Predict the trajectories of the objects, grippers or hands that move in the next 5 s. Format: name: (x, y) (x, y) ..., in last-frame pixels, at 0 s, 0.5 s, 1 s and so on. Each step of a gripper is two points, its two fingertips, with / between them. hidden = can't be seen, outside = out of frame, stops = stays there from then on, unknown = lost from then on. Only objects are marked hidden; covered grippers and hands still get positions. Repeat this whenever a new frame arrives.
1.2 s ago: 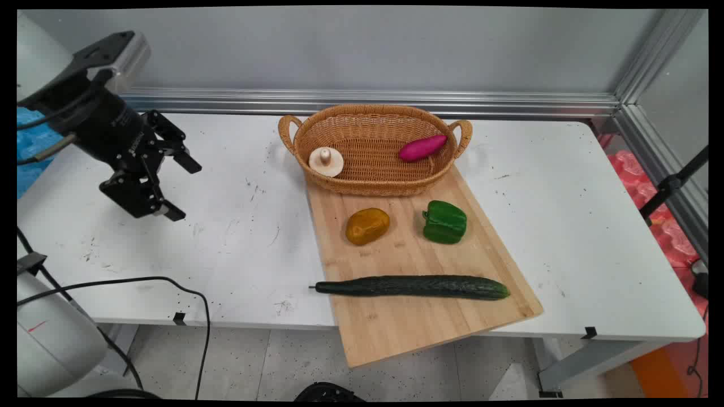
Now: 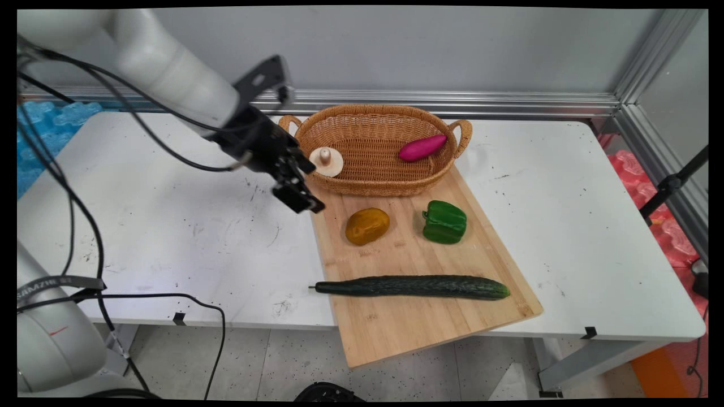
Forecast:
yellow-brown potato: (368, 226) (368, 226) (368, 226) (368, 227) (365, 221) (360, 207) (350, 165) (339, 125) (338, 113) (345, 124) (354, 139)
robot gripper: (321, 209)/(313, 168) (352, 225)/(339, 192) (368, 237)/(356, 209) (372, 240)/(363, 216) (369, 233)/(361, 211) (365, 219)/(357, 198) (356, 177)/(347, 156) (346, 136)/(337, 116) (345, 123)/(336, 105) (352, 133)/(343, 116) (361, 146)/(353, 131)

